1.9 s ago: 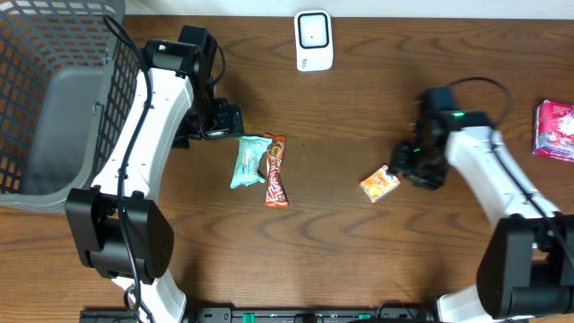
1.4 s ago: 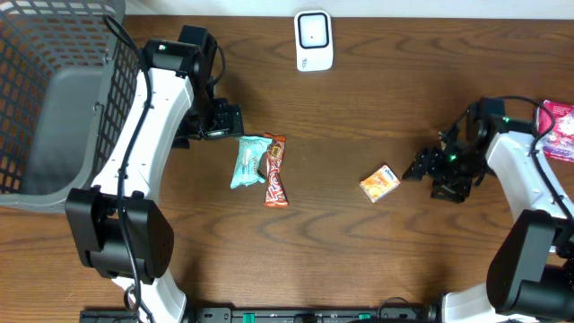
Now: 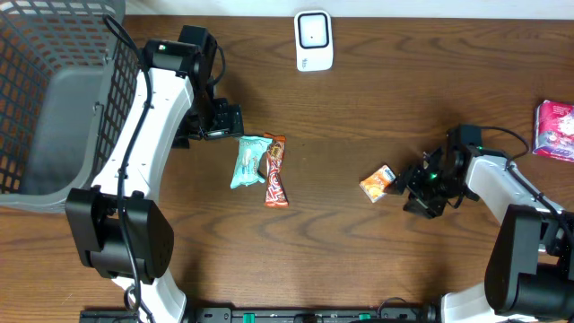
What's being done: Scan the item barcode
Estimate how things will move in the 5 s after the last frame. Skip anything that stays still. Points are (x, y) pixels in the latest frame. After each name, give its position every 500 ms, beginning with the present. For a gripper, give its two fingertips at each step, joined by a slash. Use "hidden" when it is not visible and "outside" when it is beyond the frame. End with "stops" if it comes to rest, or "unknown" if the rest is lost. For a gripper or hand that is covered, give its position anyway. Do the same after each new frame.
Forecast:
small orange packet: (379, 183) (379, 183) (379, 183) (378, 183) (370, 182) (354, 180) (338, 180) (325, 190) (326, 192) (330, 185) (347, 147)
robot's right gripper: (386, 190)/(403, 206) (383, 181)/(398, 197) (375, 181)/(387, 196) (380, 182)/(388, 191) (374, 189)/(374, 189) (362, 188)/(362, 188) (339, 181)/(339, 181) (325, 190)/(325, 190) (326, 193)/(326, 193) (329, 193)/(329, 193) (353, 144)/(353, 144)

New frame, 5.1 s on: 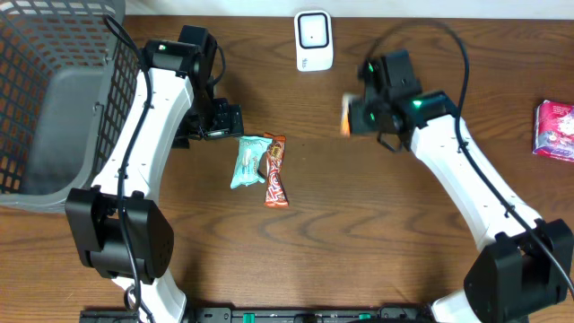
small orange packet: (349, 115) hidden hidden hidden hidden (515, 108) (520, 144) (520, 144) hidden (520, 144) (520, 144)
robot's right gripper: (358, 112)/(358, 112) (353, 34)/(353, 34) (329, 27)/(329, 27) (320, 30)/(320, 30) (437, 45)/(437, 45) (527, 104)/(527, 104) (523, 126)/(559, 137) (469, 94)/(509, 114) (383, 115)/(418, 128) (294, 140)/(322, 147) (263, 163)/(288, 170)

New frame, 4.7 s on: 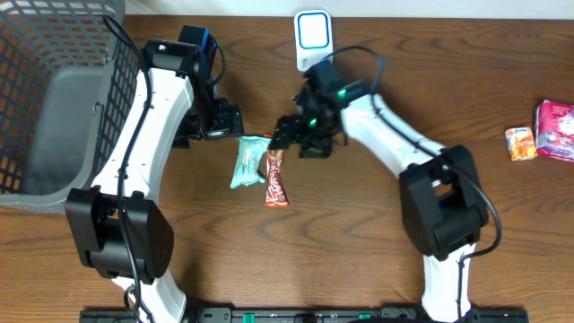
red candy bar: (275, 170) (278, 170) (280, 170) (298, 172) (331, 170) (368, 154) (351, 159) (354, 140) (354, 115) (352, 86) (349, 57)
robot's right gripper: (271, 147)/(298, 155) (265, 169)/(286, 174) (274, 173)/(293, 176) (291, 179)/(299, 179) (335, 175)/(335, 175) (373, 165)/(373, 165) (343, 168)/(343, 168) (346, 148)/(346, 148) (353, 139)/(353, 139) (353, 134)/(353, 134) (348, 86)/(348, 86)

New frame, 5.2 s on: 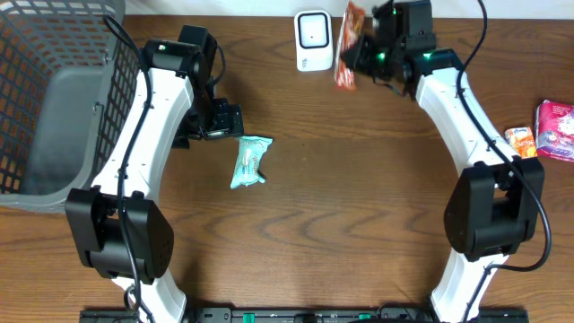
red candy bar: (348, 45) (330, 26) (356, 35) (483, 64) (533, 121) (536, 137) stops
robot's right gripper: (341, 50)/(341, 50) (324, 29)/(324, 29) (341, 36)/(341, 36) (504, 77)/(504, 77) (547, 119)/(548, 120) (519, 124)/(556, 143) (492, 99)/(524, 129) (441, 91)/(479, 115) (431, 103)/(477, 118) (441, 106)/(491, 119) (441, 106)/(491, 119)

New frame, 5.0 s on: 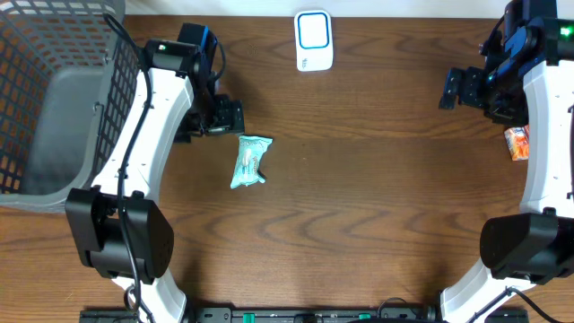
teal snack packet: (250, 161) (250, 161) (250, 161) (250, 161) (251, 162) (252, 162) (259, 162) (283, 169) (330, 187) (349, 193) (349, 193)
robot's left gripper: (192, 137)/(236, 131) (194, 145)/(237, 142) (225, 169)/(266, 171) (232, 175)/(272, 179) (238, 177)/(277, 182) (244, 166)/(276, 171) (245, 162)/(267, 164) (278, 173)/(280, 173) (344, 195)/(346, 196) (318, 155)/(347, 157) (217, 154)/(262, 149)

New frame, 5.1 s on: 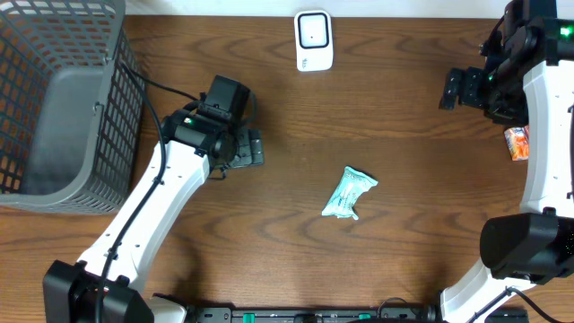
teal snack packet: (349, 193) (349, 193) (349, 193) (348, 193) (347, 193) (343, 178) (335, 117) (319, 34) (311, 23) (405, 45) (492, 77)
robot's left gripper: (206, 157)/(251, 152) (197, 164)/(242, 160) stops
robot's right gripper: (441, 106)/(491, 119) (421, 107)/(465, 124) (360, 165)/(398, 173) (338, 197)/(363, 201) (339, 199)/(355, 203) (340, 192)/(340, 192) (334, 114)/(334, 115) (320, 24)/(320, 25) (310, 26)/(311, 26) (394, 32)/(395, 32) (509, 86)/(519, 91)

